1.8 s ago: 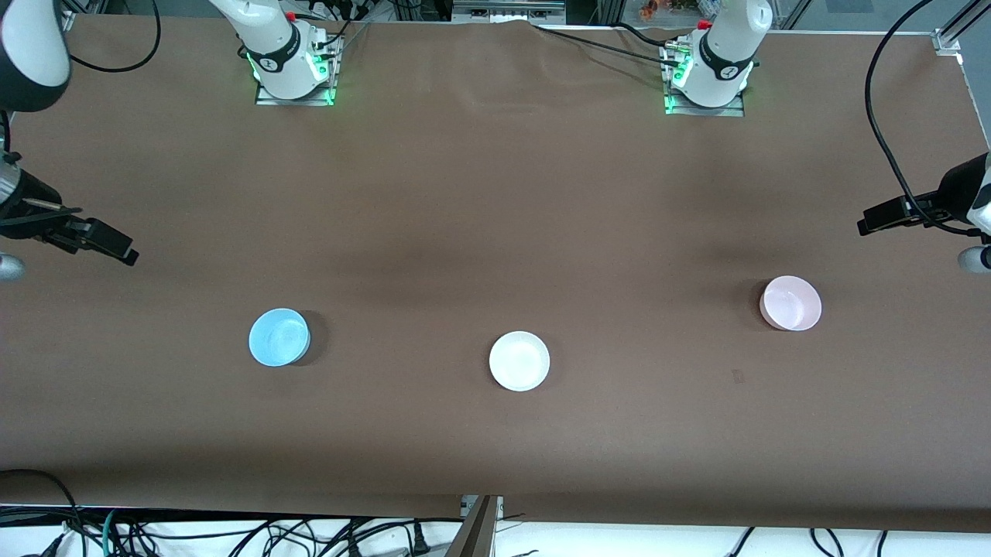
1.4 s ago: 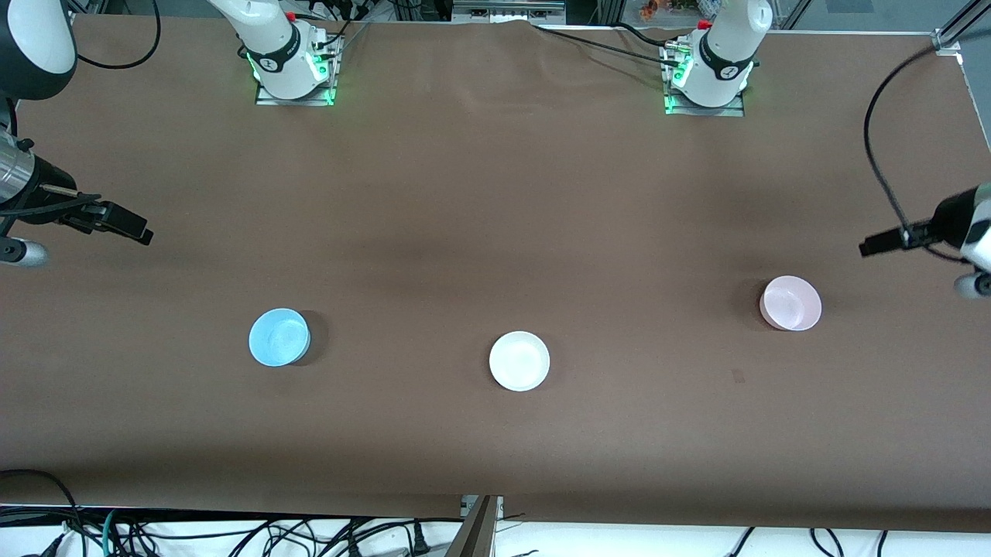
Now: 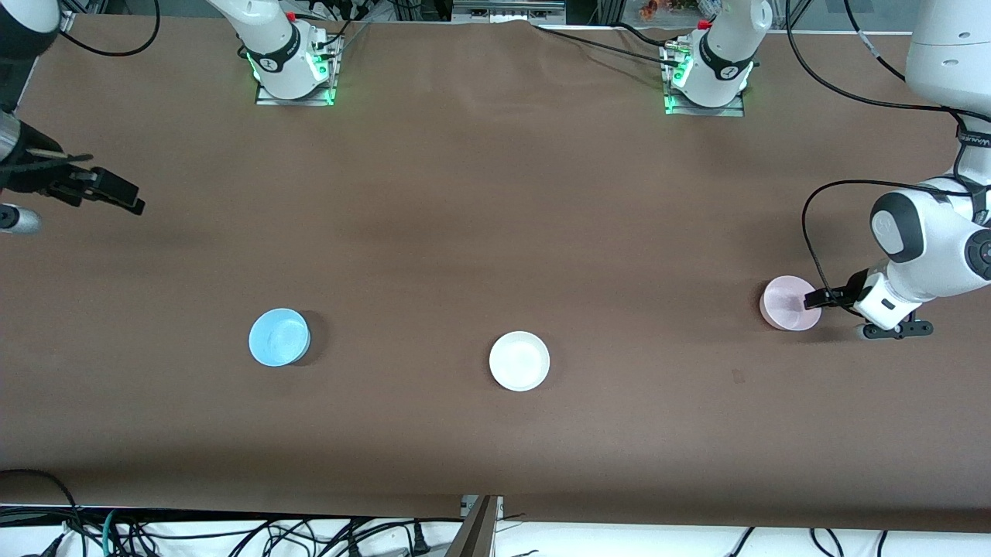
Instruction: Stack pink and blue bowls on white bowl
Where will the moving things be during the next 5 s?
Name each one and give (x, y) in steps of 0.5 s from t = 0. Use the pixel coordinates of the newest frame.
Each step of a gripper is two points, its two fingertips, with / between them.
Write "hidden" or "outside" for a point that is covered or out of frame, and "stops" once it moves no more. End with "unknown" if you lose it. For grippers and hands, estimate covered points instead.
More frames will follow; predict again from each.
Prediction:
pink bowl: (791, 303) (791, 303) (784, 304) (723, 322) (618, 332) (539, 342) (519, 352) stops
robot's left gripper: (808, 306)/(846, 303) (812, 302)/(826, 302) (814, 302)/(815, 302) (755, 321)/(756, 321) (629, 318)/(630, 318) (555, 341)/(556, 341) (542, 347)/(543, 347) (544, 351)/(545, 350) (545, 350)/(546, 350) (539, 352)/(554, 350) (564, 346)/(607, 340)
robot's right gripper: (85, 203)/(140, 211) (70, 192)/(129, 198) (69, 193)/(129, 199) (69, 206)/(129, 211) (74, 219)/(133, 225) (130, 260)/(183, 265) (214, 307)/(261, 311) (270, 333)/(313, 336) (286, 334)/(324, 336) (291, 334)/(323, 336) (256, 343)/(289, 344)

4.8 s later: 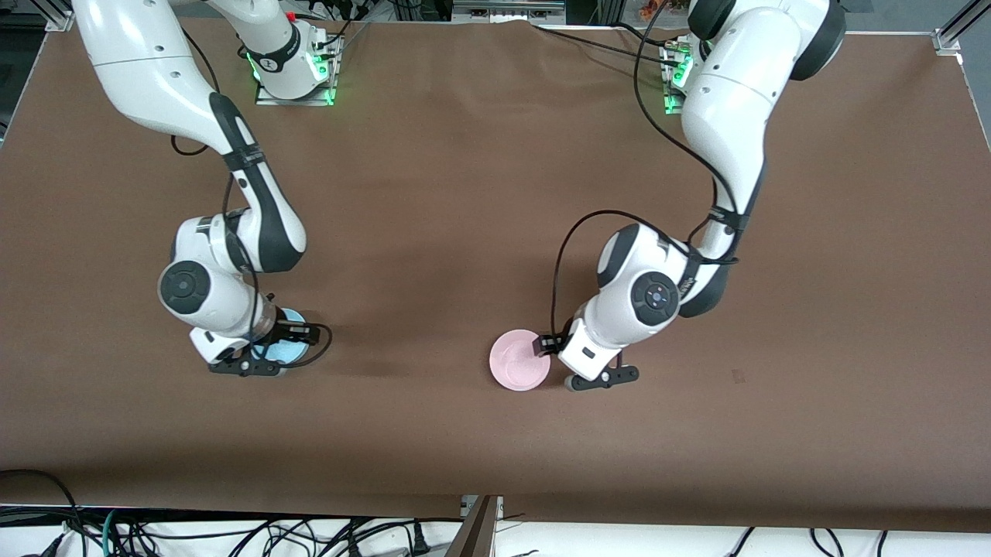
blue bowl: (279, 337) (279, 337) (279, 337) (279, 337) (278, 339) (280, 345) (301, 344) (356, 336) (424, 326) (474, 329) (510, 341)
robot's left gripper: (540, 351)/(570, 347) (629, 344)/(674, 339) (812, 311)/(859, 296) (893, 247)/(952, 238) (839, 240)/(894, 235) stops
robot's right gripper: (278, 339)/(311, 341) (224, 346)/(257, 345) (222, 343)/(255, 343) (228, 346)/(257, 345) (239, 346)/(253, 346) (250, 346)/(252, 346) (266, 347)/(268, 347) (322, 338)/(323, 338) (395, 322)/(396, 322) (465, 326)/(466, 326) (487, 340)/(488, 340)

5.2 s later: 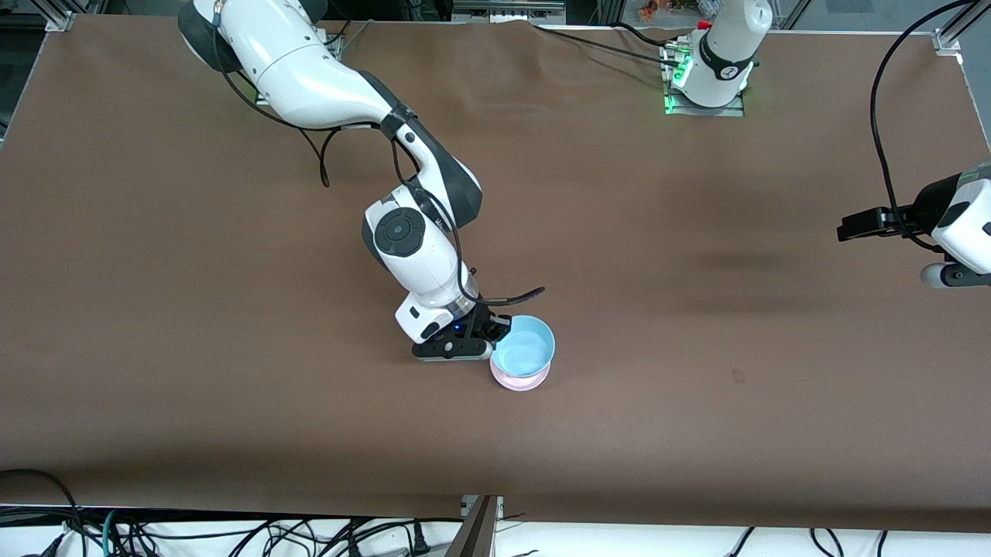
robot's right gripper: (491, 346)/(492, 346) (494, 351)/(495, 351) (494, 353)/(495, 353) (494, 354)/(495, 354) (492, 355)/(493, 355) (490, 355)/(493, 355) (484, 355)/(492, 355) (449, 356)/(458, 357) (330, 321)/(341, 322) (191, 255)/(212, 256) (94, 211)/(125, 216)

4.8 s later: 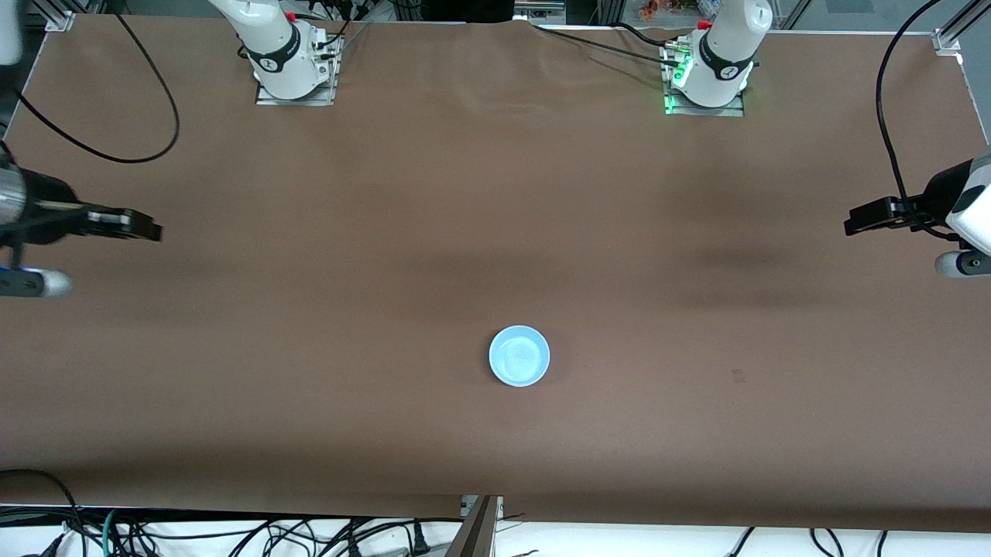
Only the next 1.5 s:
robot's right gripper: (132, 232)/(161, 234) (82, 203)/(113, 209) (100, 208)/(130, 215) (99, 210)/(145, 218)

